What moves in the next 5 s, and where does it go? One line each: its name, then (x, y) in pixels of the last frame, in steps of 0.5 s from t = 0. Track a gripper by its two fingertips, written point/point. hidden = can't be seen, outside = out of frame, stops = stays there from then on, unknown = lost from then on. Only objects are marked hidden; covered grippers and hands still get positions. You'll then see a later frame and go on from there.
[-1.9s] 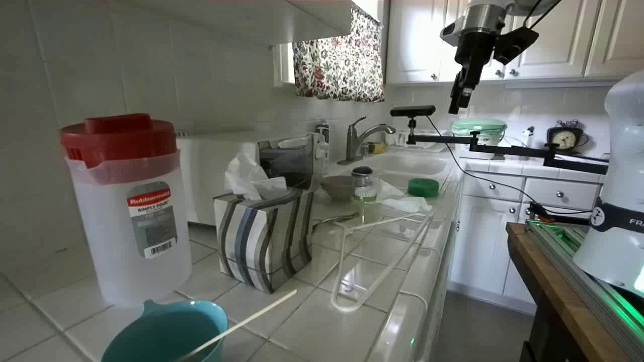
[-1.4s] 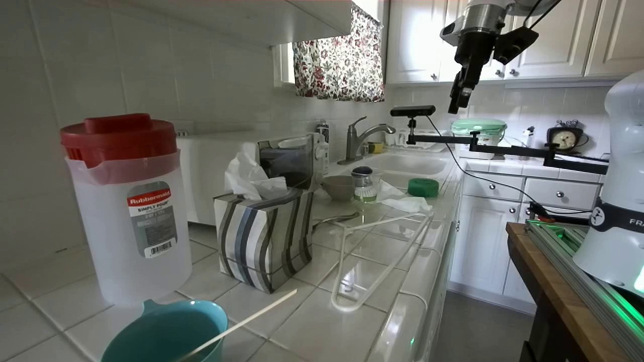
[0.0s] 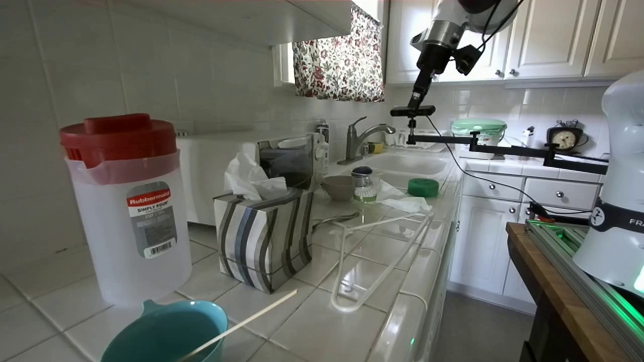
gripper: (412, 114)/(412, 110) (389, 121)/(386, 117) (381, 143)/(377, 143) (383, 146)/(378, 146) (379, 148)/(375, 148) (388, 151)/(384, 152) (386, 152)/(383, 153) (380, 159)/(377, 162) (373, 160)/(369, 162) (369, 164)/(366, 166) (367, 167)/(364, 168)

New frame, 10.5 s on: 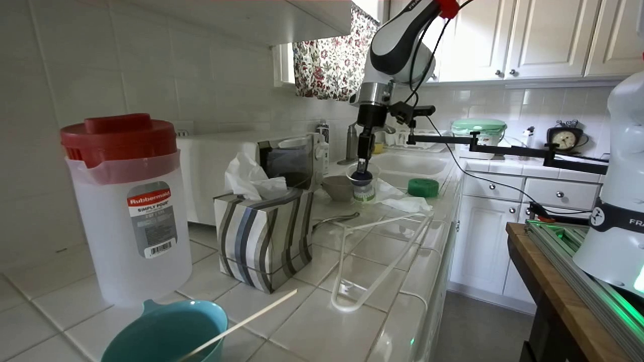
gripper: (363, 173)/(361, 173) (360, 172)/(358, 171) (356, 171)/(355, 170) (357, 171)/(355, 170) (363, 172)/(362, 171) (373, 176)/(369, 173) stops

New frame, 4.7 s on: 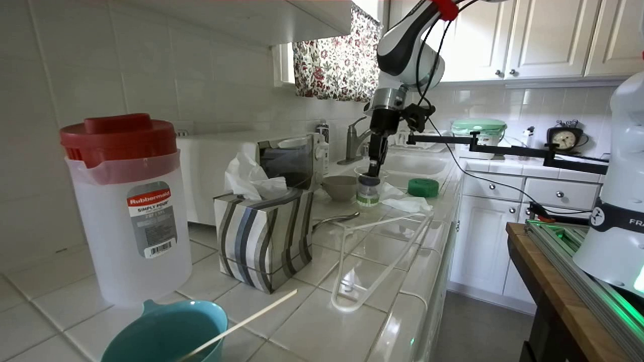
gripper: (375, 177)/(373, 176) (375, 177)/(374, 177) (375, 176)/(373, 174) (374, 164)/(370, 158) (399, 158)/(396, 155) (403, 155)/(400, 155) (389, 156)/(383, 158) (377, 159)/(369, 160) (374, 165)/(366, 166) (373, 170)/(367, 171) (372, 172)/(369, 173)

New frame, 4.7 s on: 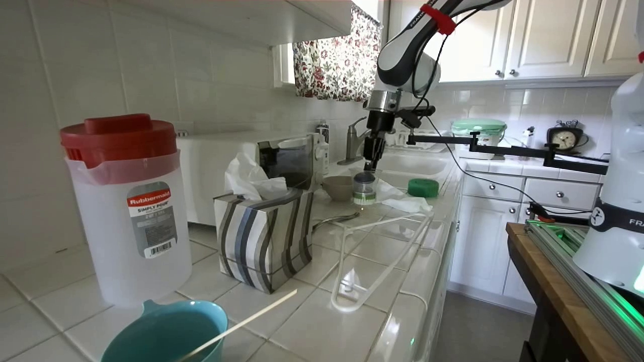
small clear jar with blue top and green base: (364, 188) (367, 185) (364, 186) (359, 179) (362, 169) (378, 161) (385, 150) (385, 137) (385, 131) (376, 127) (366, 122)
gripper: (372, 172)/(368, 172) (372, 173)/(369, 173) (368, 172)/(367, 172) (358, 161)/(358, 161) (366, 153)/(366, 154) (378, 143)/(378, 144) (380, 124)/(381, 125) (377, 113)/(378, 115) (378, 112)/(378, 114) (368, 106)/(370, 109) (355, 97)/(356, 100)

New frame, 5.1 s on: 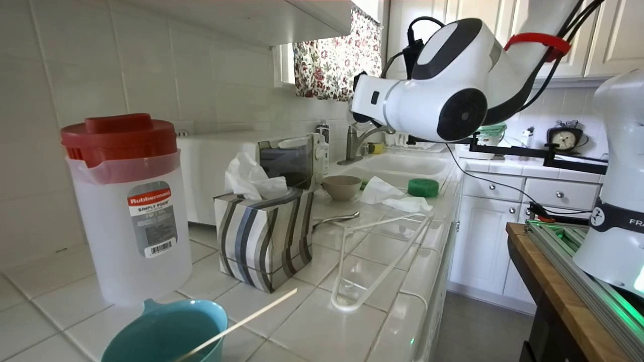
small clear jar with blue top and green base: (364, 121) (357, 127) (349, 128) (341, 121) (333, 114) (331, 105) (330, 107) (331, 98) (333, 82) (335, 67) (332, 60)
gripper: (354, 96)/(355, 99) (349, 110)/(350, 112) (342, 119)/(343, 122) (336, 124)/(337, 126) (331, 115)/(332, 117) (329, 107)/(330, 109) (329, 115)/(331, 117) (326, 116)/(328, 118) (333, 87)/(334, 89) (332, 77)/(333, 79) (330, 71)/(330, 74)

